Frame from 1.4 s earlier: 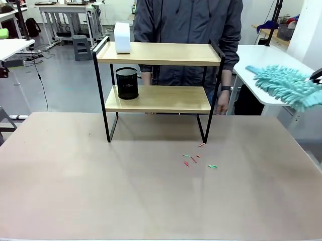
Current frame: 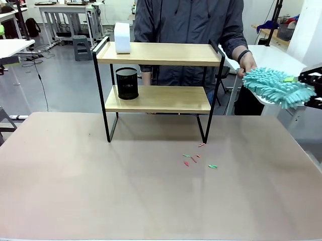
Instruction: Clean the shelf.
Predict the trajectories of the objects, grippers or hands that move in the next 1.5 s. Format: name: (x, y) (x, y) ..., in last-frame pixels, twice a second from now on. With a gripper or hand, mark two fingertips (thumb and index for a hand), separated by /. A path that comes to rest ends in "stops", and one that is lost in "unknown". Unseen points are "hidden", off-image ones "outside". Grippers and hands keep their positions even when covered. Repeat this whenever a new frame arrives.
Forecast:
teal microfiber duster: (277, 86) (242, 24) (191, 24) (187, 25)
hand on the right: (247, 72)/(245, 78) (226, 58)/(222, 63) (197, 60)/(192, 64) (191, 61)/(186, 65)
robot's left gripper: (2, 30)/(20, 59) (14, 48)/(33, 79) (54, 87)/(63, 113) (45, 79)/(55, 107)
robot's right gripper: (286, 95)/(284, 81) (263, 93)/(263, 65) (243, 99)/(244, 70) (248, 97)/(250, 67)

